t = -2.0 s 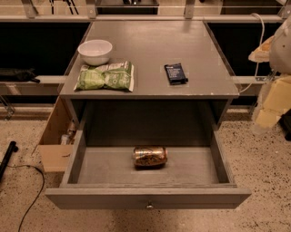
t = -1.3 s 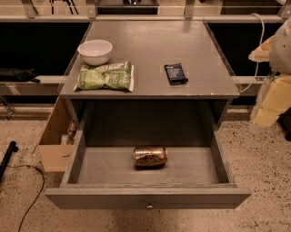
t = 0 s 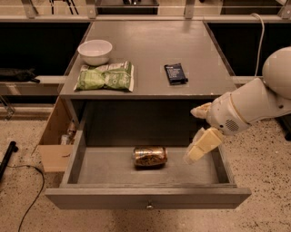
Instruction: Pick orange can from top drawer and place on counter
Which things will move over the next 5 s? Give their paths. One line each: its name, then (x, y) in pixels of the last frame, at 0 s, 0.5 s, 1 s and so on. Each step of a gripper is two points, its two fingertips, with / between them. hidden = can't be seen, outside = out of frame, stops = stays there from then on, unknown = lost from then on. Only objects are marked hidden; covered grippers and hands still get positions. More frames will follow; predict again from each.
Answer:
orange can: (150, 156) (150, 156) (150, 156) (150, 156) (150, 156) (149, 158) (146, 163) (142, 164) (137, 169) stops
robot gripper with yellow fingers: (187, 161)/(192, 111) (185, 168)/(192, 121) (179, 176)/(188, 131) (163, 176)/(173, 135) (150, 175)/(160, 137) (147, 181)/(158, 142) (144, 188)/(157, 146) (143, 187)/(152, 154) (142, 187)/(147, 163) (142, 184)/(146, 167) (144, 174)/(146, 165)

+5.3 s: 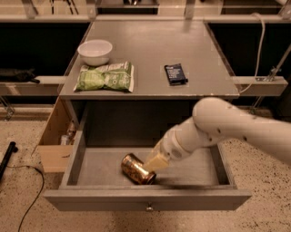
robot gripper with yellow fingers: (145, 168)/(146, 163) (145, 178)/(155, 141) (144, 177)/(159, 133) (142, 172)/(159, 132) (140, 166)/(161, 131) (133, 173)/(158, 138) (127, 183)/(156, 146) (125, 183)/(154, 145) (120, 178)/(147, 142) (126, 179)/(153, 143) (133, 180)/(161, 145)

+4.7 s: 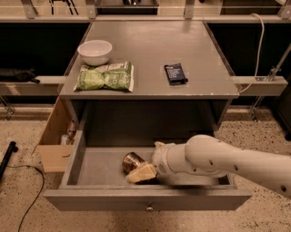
orange can: (140, 168) (139, 168) (140, 167) (140, 164) (140, 163) (141, 162) (142, 160) (147, 140) (158, 117) stops
robot gripper with yellow fingers: (128, 179)/(156, 144) (133, 179)/(160, 146) (135, 177)/(157, 149) (137, 171)/(152, 153) (138, 169)/(150, 154) (139, 168)/(150, 153) (140, 164)/(151, 150) (146, 146)/(157, 130) (158, 123)/(170, 106) (156, 124)/(168, 106) (156, 123)/(167, 105)

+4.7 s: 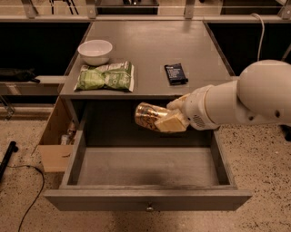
orange can: (156, 118) (156, 117) (157, 116) (161, 91) (164, 77) (166, 74) (169, 67) (173, 58) (184, 49) (189, 45) (181, 45)
robot gripper with yellow fingers: (156, 124)/(167, 106) (156, 123)/(167, 105) (156, 121)/(166, 104) (161, 95)/(170, 79) (164, 81)/(173, 65) (165, 78)/(174, 62) (168, 71)/(177, 55) (173, 61)/(182, 45) (183, 52)/(192, 36) (189, 47)/(197, 33) (182, 48)/(190, 32)

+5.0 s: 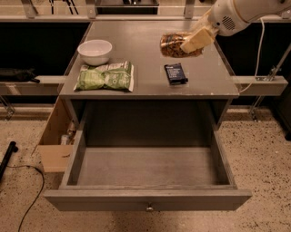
orange can: (181, 45) (182, 48) (183, 50) (197, 50) (218, 53) (209, 59) (200, 66) (194, 70) stops
dark blue snack bar: (176, 74) (176, 74) (176, 74) (176, 74) (176, 74) (173, 74) (170, 75) stops
robot gripper with yellow fingers: (182, 48)/(190, 32) (183, 50)/(191, 35) (184, 53)/(192, 38) (197, 52)/(204, 39) (216, 54)/(223, 42) (208, 61)/(214, 49) (199, 67)/(205, 56) (193, 72)/(199, 60) (193, 72)/(199, 60) (192, 72)/(200, 59) (191, 75)/(204, 56)

